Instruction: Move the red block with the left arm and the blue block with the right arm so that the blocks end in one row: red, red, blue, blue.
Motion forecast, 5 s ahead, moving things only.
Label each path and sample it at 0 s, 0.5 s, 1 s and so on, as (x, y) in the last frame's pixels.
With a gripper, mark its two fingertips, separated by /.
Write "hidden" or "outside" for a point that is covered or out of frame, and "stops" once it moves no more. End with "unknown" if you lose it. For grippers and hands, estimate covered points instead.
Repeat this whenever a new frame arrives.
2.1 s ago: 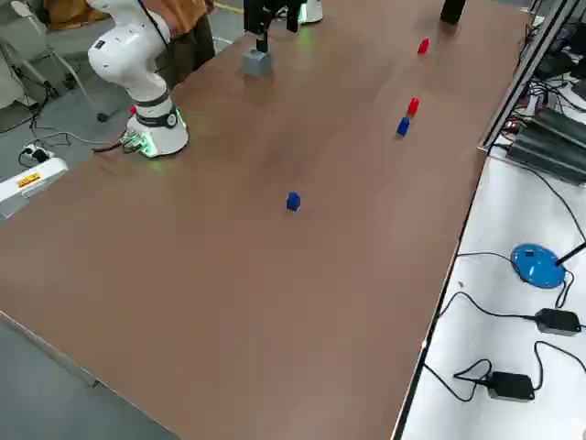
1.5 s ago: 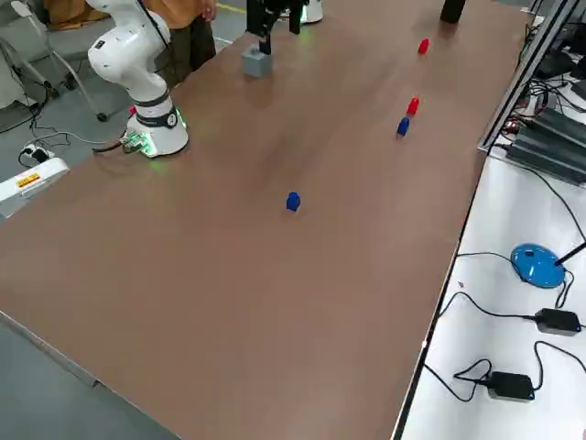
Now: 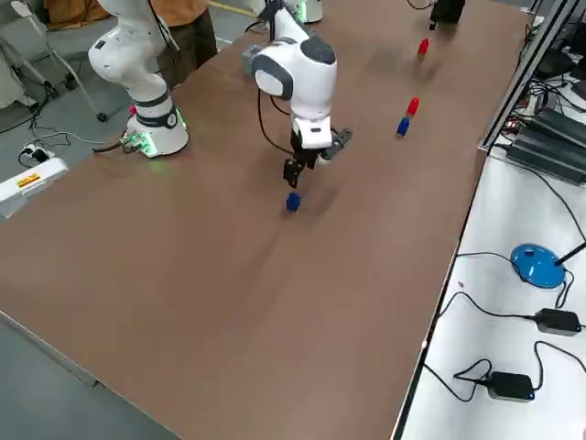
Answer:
blue block: (293, 202) (293, 202) (293, 202) (293, 202) (293, 202) (295, 201) (306, 196) (316, 191) (327, 185) (339, 179) (351, 172)
red block: (423, 46) (423, 46) (423, 46) (424, 48) (424, 50) (425, 53) (426, 60) (427, 66) (427, 73) (427, 78) (426, 84)
left gripper: (292, 187)/(309, 169) (290, 197)/(304, 181) (288, 208)/(300, 194) (288, 207)/(298, 196) (289, 204)/(297, 196) (292, 201)/(299, 194) (302, 195)/(309, 189) (313, 190)/(320, 184) (324, 184)/(331, 179) (336, 178)/(343, 172) (348, 171)/(356, 165)
right gripper: (431, 30)/(436, 21) (428, 37)/(432, 29) (424, 44)/(428, 37) (424, 46)/(428, 40) (424, 47)/(428, 42) (425, 49)/(429, 45) (426, 56)/(430, 52) (428, 63)/(431, 59) (428, 69)/(432, 65) (427, 75)/(431, 71) (426, 81)/(430, 77)

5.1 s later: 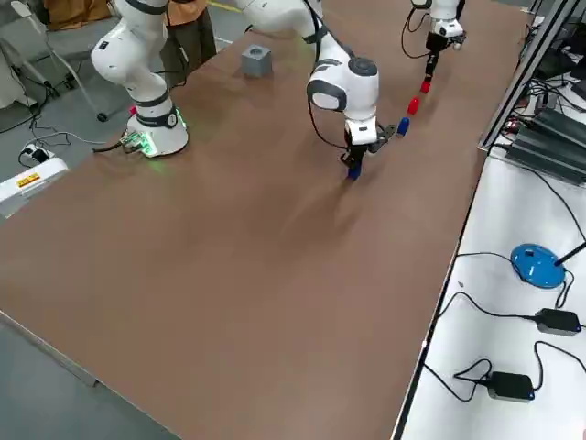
blue block: (353, 170) (364, 165) (373, 159) (379, 152) (381, 151) (384, 149) stops
left gripper: (351, 170)/(358, 164) (362, 164)/(368, 158) (370, 158)/(377, 152) (376, 151)/(384, 146) (379, 150)/(386, 144) (381, 149)/(388, 142) (382, 148)/(390, 141) (380, 151)/(392, 140) (381, 134)/(398, 121) (374, 113)/(395, 98) (333, 95)/(354, 77)

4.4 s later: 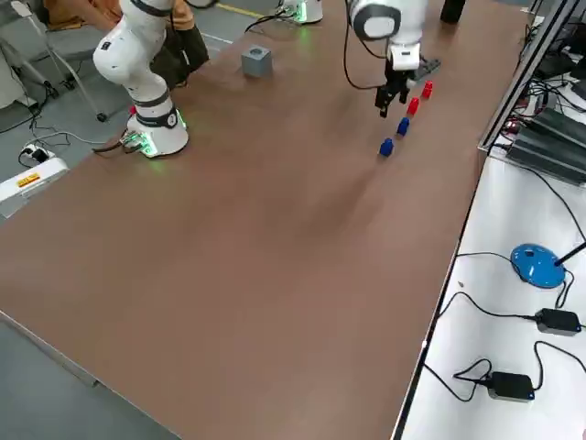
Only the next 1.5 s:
left gripper: (383, 116)/(403, 103) (342, 99)/(362, 81) (300, 81)/(322, 60) (279, 77)/(302, 54)

